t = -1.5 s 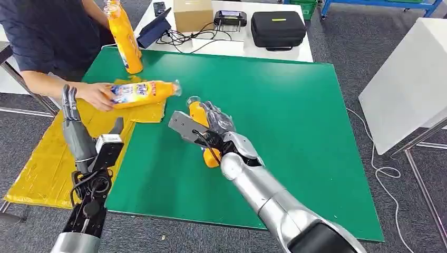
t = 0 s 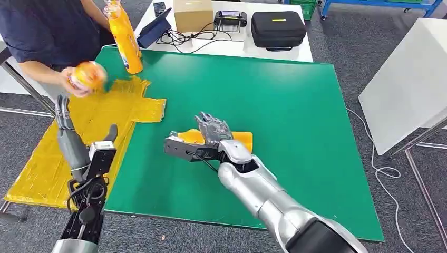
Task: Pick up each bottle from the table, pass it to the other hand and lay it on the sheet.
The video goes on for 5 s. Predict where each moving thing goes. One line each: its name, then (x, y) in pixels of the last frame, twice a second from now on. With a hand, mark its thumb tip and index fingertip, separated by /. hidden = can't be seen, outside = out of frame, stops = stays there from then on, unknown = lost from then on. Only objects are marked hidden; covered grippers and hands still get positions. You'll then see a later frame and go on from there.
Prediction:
orange detergent bottle: (88, 76) (69, 38) (96, 31) (102, 31) (103, 32) (104, 34) (104, 34) (102, 31) stops
orange detergent bottle: (213, 141) (213, 141) (213, 141) (216, 142) (223, 144) (230, 146) (233, 146) (216, 90) (178, 79) (157, 89) (150, 104)
left robot hand: (114, 125)/(67, 97) (104, 131)/(54, 106) (93, 138)/(37, 114) (87, 140)/(29, 118) (85, 140)/(25, 118) (83, 140)/(21, 119) (87, 132)/(27, 110) (110, 136)/(96, 119) (131, 130)/(126, 113) (139, 125)/(135, 106) (141, 123)/(136, 101)
right robot hand: (192, 142)/(196, 117) (201, 143)/(204, 118) (209, 145)/(210, 123) (218, 147)/(218, 129) (229, 150)/(232, 133) (240, 154)/(245, 136) (244, 155)/(249, 138) (233, 106)/(239, 86) (200, 100)/(207, 80) (180, 110)/(187, 89) (173, 123)/(179, 100)
human hand on the left: (74, 68)/(89, 91) (83, 50)/(97, 55) (93, 47)/(102, 58) (91, 52)/(95, 62) (93, 61)/(93, 72) (94, 70)/(91, 82) (95, 70)/(91, 82) (96, 62)/(94, 72) (98, 58)/(96, 67) (96, 60)/(93, 70) (91, 65)/(86, 78)

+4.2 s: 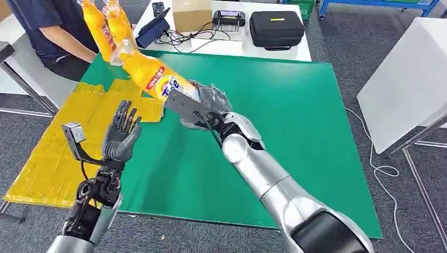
orange detergent bottle: (161, 80) (154, 95) (147, 110) (142, 122) (140, 122) (139, 122) (127, 126) (86, 120) (88, 126) (96, 135) (102, 143)
left robot hand: (138, 126)/(135, 109) (140, 124)/(135, 104) (141, 122)/(136, 99) (142, 120)/(136, 95) (142, 120)/(135, 98) (141, 120)/(135, 100) (125, 120)/(117, 103) (95, 133)/(82, 100) (107, 137)/(102, 108) (117, 150)/(113, 120) (123, 166)/(117, 132)
right robot hand: (184, 102)/(192, 82) (177, 115)/(184, 93) (170, 128)/(176, 105) (165, 138)/(169, 114) (165, 139)/(168, 113) (164, 139)/(167, 113) (178, 125)/(186, 100) (258, 119)/(267, 95) (281, 117)/(284, 92) (271, 113)/(273, 89) (258, 108)/(258, 86)
human hand on the left: (99, 57)/(97, 66) (94, 62)/(90, 74) (89, 68)/(83, 82) (86, 70)/(79, 86) (91, 62)/(86, 75) (97, 54)/(92, 64) (100, 49)/(96, 58) (98, 57)/(94, 66) (88, 70)/(80, 84) (91, 66)/(85, 78) (99, 57)/(96, 66)

